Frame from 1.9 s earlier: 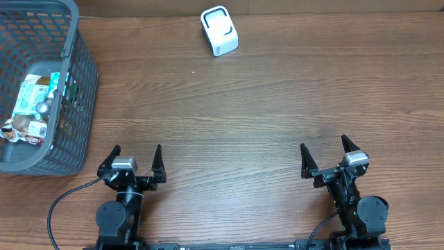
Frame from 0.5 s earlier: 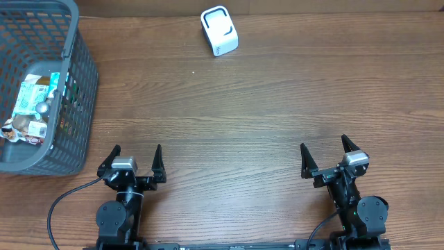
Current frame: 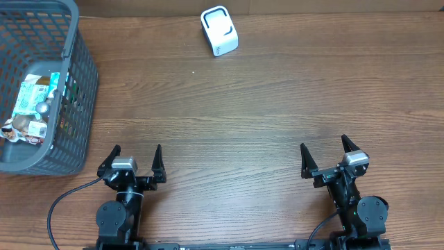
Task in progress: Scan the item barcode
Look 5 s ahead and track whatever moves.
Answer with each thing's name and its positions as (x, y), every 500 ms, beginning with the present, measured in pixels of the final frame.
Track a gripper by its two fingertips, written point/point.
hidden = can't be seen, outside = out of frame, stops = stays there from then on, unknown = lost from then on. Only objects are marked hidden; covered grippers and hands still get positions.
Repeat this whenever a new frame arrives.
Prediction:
robot's left gripper: (119, 146)/(156, 146) (119, 146)/(156, 146) (119, 146)/(156, 146) (119, 146)/(156, 146) (119, 146)/(156, 146) (119, 146)/(156, 146) (119, 146)/(156, 146) (118, 147)/(154, 145) (117, 142)/(156, 144) (69, 146)/(126, 149) (61, 102)/(120, 106)

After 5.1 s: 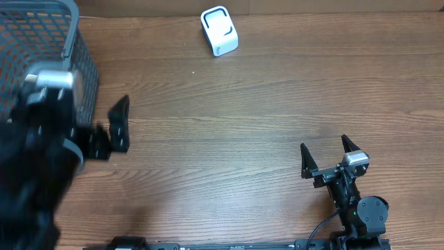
yellow bottle with silver cap: hidden hidden (51, 114) (51, 114) (51, 114) (51, 114) (51, 114) (44, 107) (11, 71) (25, 25) (136, 57)
robot's left gripper: (66, 92)/(123, 96) (96, 63)/(142, 69) (5, 86)/(56, 76) outside/(28, 96) (21, 113)/(55, 101) (48, 117)/(74, 110) (51, 116)/(68, 112) (50, 113)/(60, 110) outside outside/(6, 9) (126, 54)/(139, 52)

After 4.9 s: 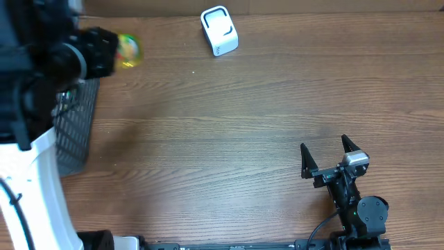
yellow bottle with silver cap: (123, 51) (186, 83) (241, 99) (257, 104) (257, 106) (257, 108) (257, 113) stops
robot's left gripper: (104, 47)/(117, 44) (174, 73)/(185, 72) (233, 84)/(244, 85) (251, 92)/(261, 92) (248, 88)/(259, 89) (248, 95)/(258, 95) (253, 104)/(263, 105) (244, 101)/(272, 104) (230, 72)/(262, 74) (194, 61)/(210, 59) (190, 61)/(190, 61)

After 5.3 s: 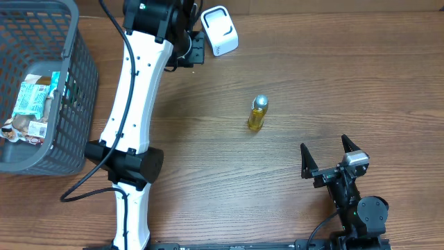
robot's left gripper: (188, 61)/(188, 61) (168, 59)/(168, 59) (129, 70)/(129, 70) (38, 71)/(50, 64) outside/(19, 66) (37, 97)/(67, 80) (50, 95)/(77, 82) (61, 105)/(86, 95) (56, 104)/(83, 93) (56, 99)/(80, 89) (64, 102)/(81, 95)

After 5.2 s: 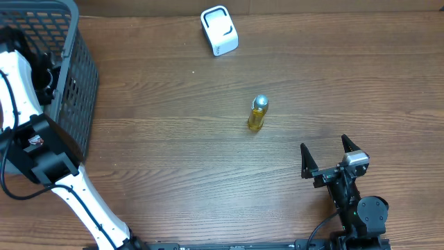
jar with green lid: hidden hidden (89, 35) (146, 50) (199, 89) (211, 106) (215, 114) (217, 118) (219, 123) stops
robot's left gripper: (59, 101)/(77, 93) outside/(22, 44) (52, 51)/(79, 41) (146, 65)/(169, 63) (189, 89)/(209, 89) (200, 106)/(219, 106) (206, 118)/(225, 118) (204, 123)/(223, 122) (208, 124)/(227, 124) (207, 126)/(234, 124) (205, 121)/(237, 119)

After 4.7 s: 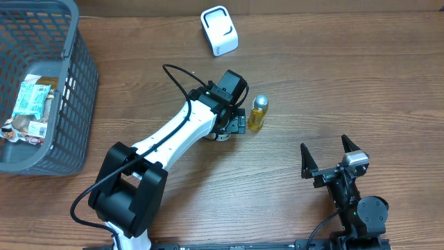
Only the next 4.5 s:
jar with green lid: (221, 126) (221, 126) (221, 126) (221, 126) (221, 126) (221, 126) (224, 126) (230, 127) (236, 129) (239, 129)
small teal tissue pack: hidden (220, 115) (219, 115) (219, 116) (208, 115) (196, 118) (199, 124) (199, 128) (200, 132) (200, 134)
robot's left gripper: (206, 125)/(236, 124) (207, 110)/(237, 107) (204, 112)/(228, 110) (209, 114)/(223, 112) (204, 112)/(215, 112) (188, 112)/(199, 111) (200, 121)/(211, 120) (202, 125)/(213, 125) (192, 129)/(205, 130) (184, 129)/(204, 127)

